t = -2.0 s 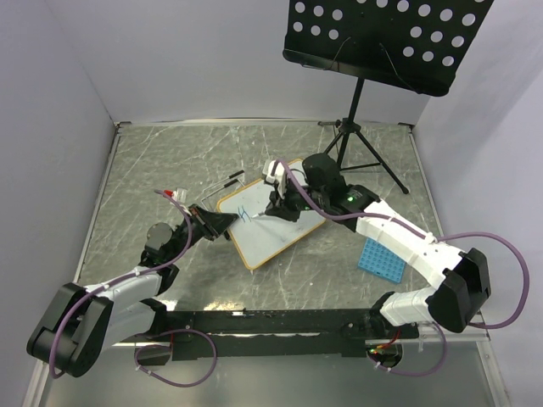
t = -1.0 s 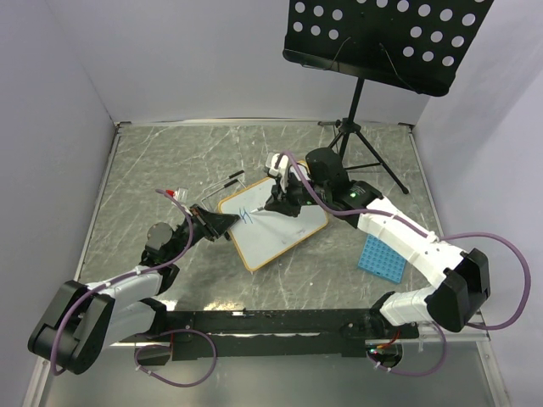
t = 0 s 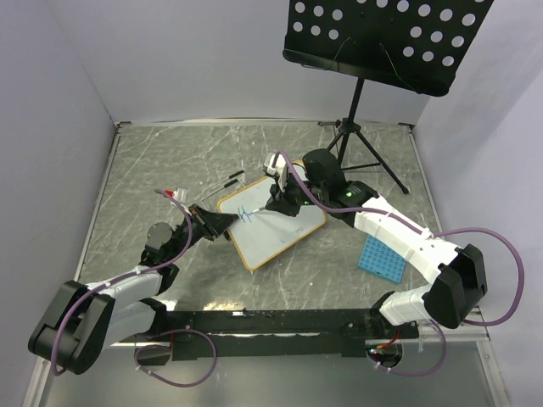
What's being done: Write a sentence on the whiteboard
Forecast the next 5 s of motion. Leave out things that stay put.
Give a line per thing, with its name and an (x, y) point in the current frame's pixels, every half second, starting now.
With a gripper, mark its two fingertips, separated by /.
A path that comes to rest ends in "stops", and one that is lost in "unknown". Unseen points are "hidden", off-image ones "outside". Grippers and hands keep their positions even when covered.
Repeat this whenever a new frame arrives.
white marker with blue ink: (269, 207) (270, 204) (269, 205) (269, 208) (272, 207) (277, 199) stops

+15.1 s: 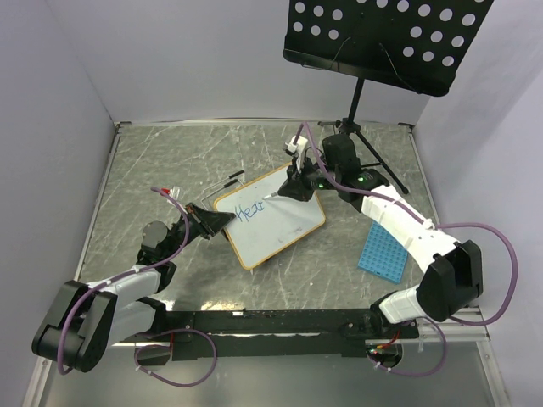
white marker with blue ink: (282, 192) (281, 193) (282, 190) (281, 189) (281, 190) (282, 193) (284, 193) (287, 189) (292, 188) stops
robot's right gripper: (279, 191)/(280, 189) (279, 191)/(280, 189) (280, 188)/(281, 186) (278, 187)/(280, 185) (278, 189)/(279, 186) (279, 191)/(280, 189) (280, 194)/(281, 192) (284, 188)/(285, 186) (291, 183)/(293, 181) stops

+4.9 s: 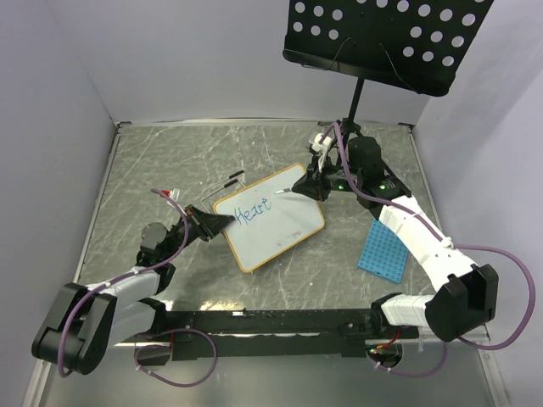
white marker with blue ink: (294, 189) (298, 187) (299, 186) (298, 185) (296, 184) (297, 189) (298, 197) (299, 202) (299, 199) stops
robot's right gripper: (293, 187)/(294, 185) (297, 186)/(298, 184) (297, 184)/(298, 182) (297, 184)/(298, 182) (293, 183)/(294, 181) (293, 186)/(295, 183) (295, 199)/(296, 197) (295, 200)/(296, 198) (294, 192)/(295, 190) (297, 189)/(299, 187) (298, 195)/(299, 193)

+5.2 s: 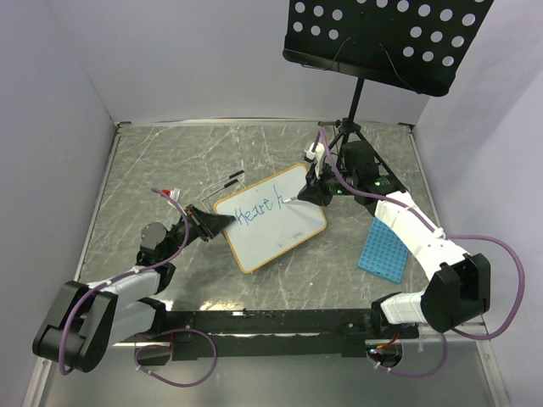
white marker with blue ink: (301, 197) (302, 195) (303, 190) (304, 189) (304, 192) (302, 192) (302, 190) (302, 190) (303, 188) (306, 183) (309, 180)
robot's right gripper: (298, 196)/(299, 194) (300, 194)/(301, 192) (300, 188)/(301, 186) (302, 187)/(304, 185) (302, 191)/(303, 189) (300, 191)/(302, 189) (300, 188)/(301, 187) (299, 188)/(301, 186) (300, 187)/(301, 185) (304, 182)/(305, 180) (306, 176)/(308, 174)

